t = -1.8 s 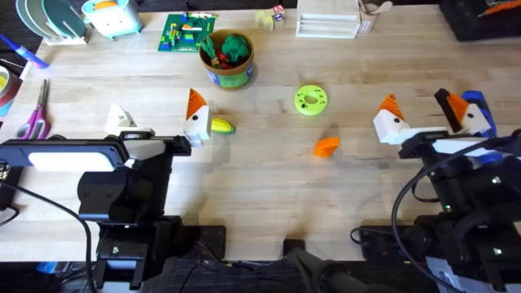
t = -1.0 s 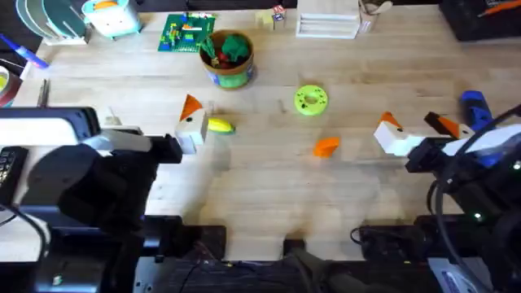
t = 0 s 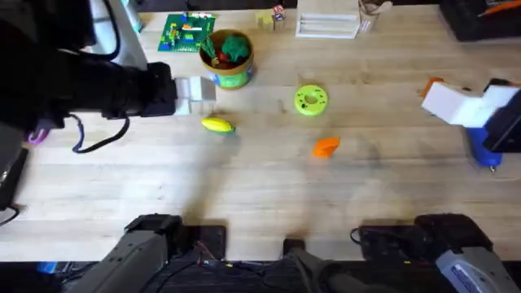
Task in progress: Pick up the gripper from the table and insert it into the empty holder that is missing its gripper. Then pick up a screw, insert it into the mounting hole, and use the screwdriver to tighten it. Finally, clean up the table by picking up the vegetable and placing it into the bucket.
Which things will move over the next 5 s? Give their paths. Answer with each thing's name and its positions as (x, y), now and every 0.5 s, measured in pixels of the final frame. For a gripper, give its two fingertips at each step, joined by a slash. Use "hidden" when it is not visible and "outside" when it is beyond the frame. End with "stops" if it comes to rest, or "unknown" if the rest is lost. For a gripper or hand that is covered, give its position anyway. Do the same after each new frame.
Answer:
left gripper: (166, 83)/(207, 85) (211, 76)/(251, 86) (236, 50)/(285, 67) (205, 32)/(285, 54) (183, 26)/(284, 53) (194, 67)/(276, 97) (203, 100)/(271, 132) (207, 101)/(272, 134) (211, 104)/(275, 137) (214, 107)/(277, 140) (218, 110)/(280, 142)
right gripper: (429, 82)/(491, 82) (421, 103)/(478, 105) (411, 133)/(462, 135) (410, 137)/(461, 140) (409, 141)/(459, 144) (409, 141)/(459, 144) (409, 141)/(459, 144) (409, 141)/(459, 144) (392, 143)/(437, 137) (371, 146)/(410, 129) (351, 148)/(383, 120)

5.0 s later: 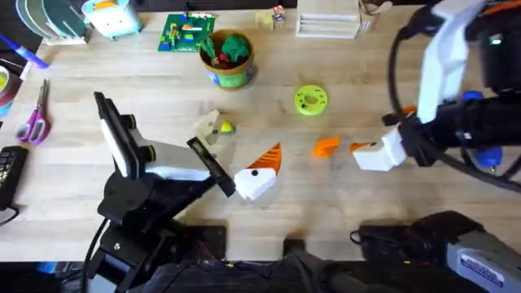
orange gripper finger: (326, 146) (327, 145) (328, 144) (340, 109) (311, 92) (262, 110) (242, 120) (235, 120) (228, 118) (226, 120) (227, 122)
right gripper: (351, 148)/(383, 120) (340, 147)/(363, 127) (329, 147)/(343, 134) (338, 111)/(349, 103) (309, 92)/(319, 93) (262, 106)/(271, 115) (244, 114)/(253, 123) (238, 112)/(247, 122) (229, 110)/(238, 120) (224, 112)/(233, 123) (221, 114)/(230, 125)

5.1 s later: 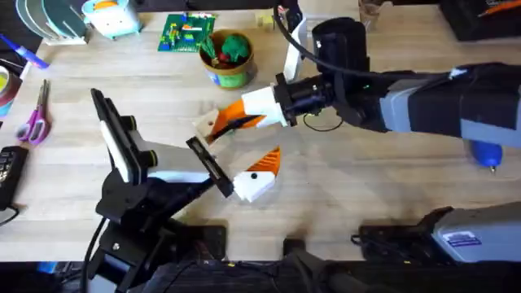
orange gripper finger: (227, 122) (227, 122) (228, 123) (230, 125) (237, 129) (243, 132) stops
left gripper: (217, 109)/(279, 146) (217, 109)/(278, 145) (219, 110)/(280, 147) (224, 112)/(283, 150) (247, 121)/(287, 160) (265, 129)/(291, 169) stops
right gripper: (220, 115)/(229, 125) (218, 115)/(227, 125) (218, 115)/(227, 125) (218, 114)/(228, 125) (220, 113)/(232, 124) (231, 105)/(246, 117) (278, 72)/(295, 85) (293, 87)/(310, 90) (299, 108)/(313, 101) (301, 107)/(307, 103) (300, 101)/(305, 98)

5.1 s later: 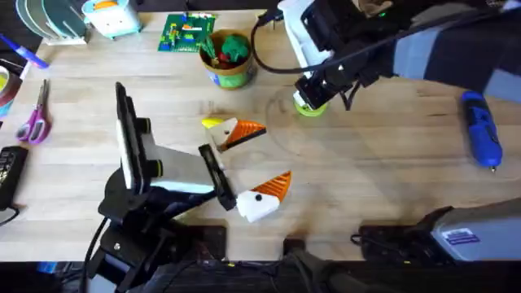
right gripper: (300, 99)/(304, 96) (288, 68)/(293, 64) (228, 116)/(233, 112) (225, 123)/(230, 120) (224, 128)/(228, 125) (225, 130)/(230, 126) (225, 131)/(230, 128) (224, 129)/(229, 126) (225, 130)/(229, 126) (224, 132)/(231, 127) (221, 134)/(233, 125)

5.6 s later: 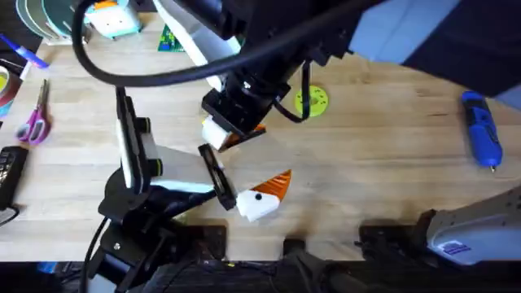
orange gripper finger: (243, 132) (243, 132) (243, 132) (246, 138) (250, 144) (253, 148) (256, 152) stops
small black screw: hidden (226, 131) (226, 131) (229, 136) (232, 143) (235, 148) (237, 153) stops
left gripper: (266, 129)/(291, 169) (266, 129)/(291, 170) (266, 129)/(291, 170) (269, 134)/(288, 164) (272, 140)/(284, 158) (275, 143)/(281, 153) (278, 146)/(278, 149) stops
right gripper: (217, 137)/(235, 123) (248, 93)/(277, 75) (357, 64)/(397, 52) (373, 86)/(404, 73) (372, 112)/(392, 98) (412, 104)/(442, 99) (452, 95)/(491, 99) (455, 107)/(494, 111) (451, 113)/(496, 115) (451, 115)/(493, 116) (457, 112)/(488, 116)

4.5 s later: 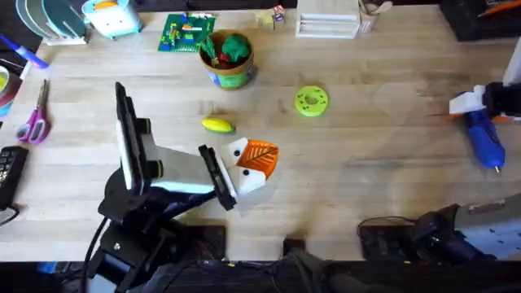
blue electric screwdriver: (481, 131) (481, 131) (479, 129) (513, 81) (443, 44) (371, 20) (286, 45) (246, 60) (236, 68) (229, 75) (231, 77)
right gripper: (451, 115)/(493, 116) (457, 112)/(488, 116) (462, 110)/(490, 115) (510, 39)/(519, 49) (443, 17)/(460, 22) (369, 1)/(392, 0) (270, 6)/(298, 0) (224, 22)/(251, 11) (212, 44)/(236, 29) (204, 63)/(225, 44) (207, 65)/(228, 46)

